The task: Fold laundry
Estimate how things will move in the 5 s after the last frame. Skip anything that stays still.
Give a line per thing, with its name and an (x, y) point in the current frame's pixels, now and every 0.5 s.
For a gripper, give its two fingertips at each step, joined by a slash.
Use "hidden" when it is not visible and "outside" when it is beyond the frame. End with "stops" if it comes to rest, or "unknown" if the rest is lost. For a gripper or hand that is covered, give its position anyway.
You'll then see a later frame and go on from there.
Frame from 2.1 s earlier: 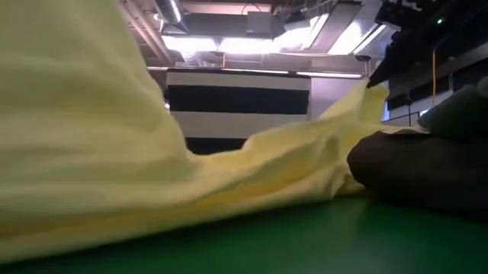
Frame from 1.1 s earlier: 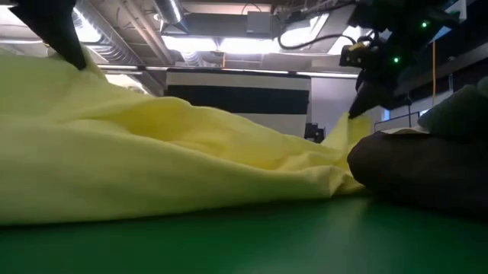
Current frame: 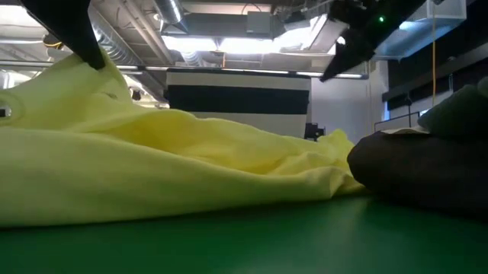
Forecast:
yellow shirt: (145, 155) (145, 155) (145, 155) (146, 155) (148, 155) (150, 154) (151, 154) (154, 153) (157, 155) (158, 159) (161, 163)
robot's left gripper: (101, 68)/(101, 68) (105, 71)/(105, 71) (107, 71)/(107, 71) (110, 72)/(110, 72) (125, 73)/(125, 73) (131, 74)/(131, 74) (132, 74)/(132, 74) (140, 75)/(140, 75) (138, 76)/(138, 76) (127, 99)/(127, 99) (116, 114)/(118, 116)
robot's right gripper: (320, 79)/(324, 77) outside/(272, 7) (247, 13)/(245, 24) (237, 18)/(231, 27) (231, 13)/(220, 18) (231, 5)/(219, 12) (230, 11)/(217, 17) (216, 2)/(205, 10) outside outside outside

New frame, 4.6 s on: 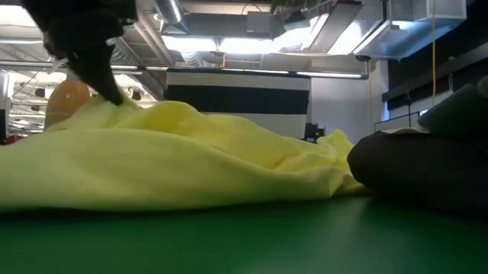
robot's left gripper: (121, 103)/(121, 103) (117, 115)/(121, 117) (141, 86)/(149, 87) (100, 83)/(99, 75) (78, 135)/(65, 145) (90, 142)/(71, 156) (79, 164)/(74, 167) (122, 101)/(122, 101) (147, 108)/(147, 109) (170, 109)/(168, 114) (134, 98)/(134, 99)
robot's right gripper: outside outside outside (217, 60)/(212, 55) (198, 90)/(197, 85) (198, 91)/(197, 86) (198, 87)/(197, 82) (199, 68)/(199, 65) (200, 69)/(200, 66) (202, 72)/(201, 68) (208, 83)/(206, 78)

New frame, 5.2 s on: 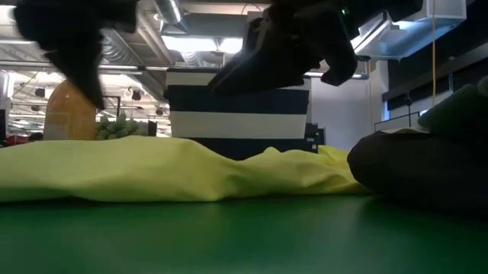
yellow shirt: (159, 170) (159, 170) (159, 170) (149, 174) (145, 175) (141, 178) (138, 181) (137, 180) (137, 178) stops
robot's left gripper: (109, 106)/(109, 107) (60, 158)/(61, 159) (54, 166)/(56, 167) outside outside outside outside outside outside outside outside
robot's right gripper: (215, 92)/(212, 87) (220, 99)/(216, 92) (241, 133)/(237, 125) (259, 155)/(255, 149) (259, 154)/(256, 147) (268, 162)/(266, 155) (268, 162)/(266, 155) (262, 141)/(262, 133) (229, 93)/(225, 93) (226, 171)/(221, 163) (228, 181)/(228, 173)

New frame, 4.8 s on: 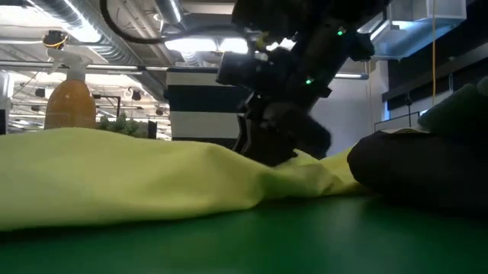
yellow shirt: (136, 177) (137, 174) (137, 174) (139, 174) (114, 133) (111, 133) (114, 129) (125, 130) (132, 131) stops
robot's left gripper: outside outside outside outside outside outside outside (103, 3)/(103, 3) (126, 1)/(126, 1) outside (51, 70)/(33, 70)
robot's right gripper: (231, 184)/(229, 176) (226, 180)/(227, 173) (226, 180)/(226, 173) (237, 183)/(236, 175) (249, 183)/(248, 172) (223, 115)/(222, 109) outside outside (117, 24)/(122, 30) (124, 37)/(125, 38) (112, 10)/(114, 12)

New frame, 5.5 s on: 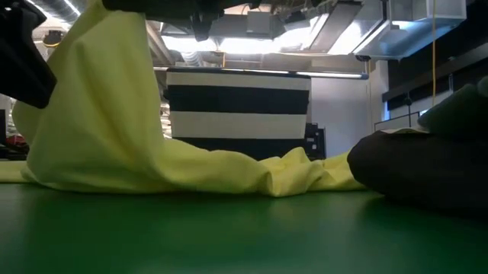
yellow shirt: (133, 129) (139, 126) (145, 122) (141, 137) stops
dark folded garment: (431, 174) (431, 174) (431, 174) (431, 174) (431, 174) (431, 174) (431, 174) (431, 174) (436, 172) (454, 166) (453, 166)
robot's left gripper: (65, 103)/(53, 106) (53, 59)/(42, 57) (89, 72)/(85, 72) (92, 74)/(88, 75) (93, 63)/(88, 62) (85, 104)/(80, 105) (86, 104)/(81, 104) (93, 106)/(89, 107) (95, 108)/(91, 109) (93, 113)/(89, 114) (94, 112)/(90, 114)
robot's right gripper: (109, 4)/(110, 5) outside outside outside (227, 45)/(219, 61) (239, 76)/(234, 86) (306, 63)/(294, 76) (422, 53)/(388, 73) outside/(479, 169) outside outside

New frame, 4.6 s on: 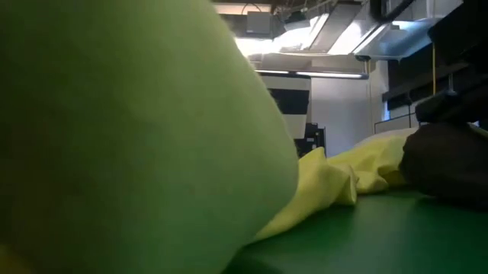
yellow shirt: (141, 137) (141, 137) (141, 137) (141, 137) (141, 137) (141, 137) (138, 146) (136, 169) (138, 180) (130, 171) (123, 162)
robot's left gripper: (93, 113)/(89, 114) (94, 112)/(90, 114) (95, 112)/(91, 113) (96, 111)/(91, 113) (100, 96)/(95, 97) (104, 87)/(98, 85) (69, 165)/(61, 168) outside outside outside (50, 38)/(50, 38)
robot's right gripper: outside outside outside/(445, 77) (364, 35)/(344, 43) (308, 100)/(303, 101) (325, 148)/(322, 146) (332, 164)/(331, 162) (322, 181)/(323, 179) (291, 150)/(293, 147) (282, 133)/(283, 133) (280, 90)/(279, 92)

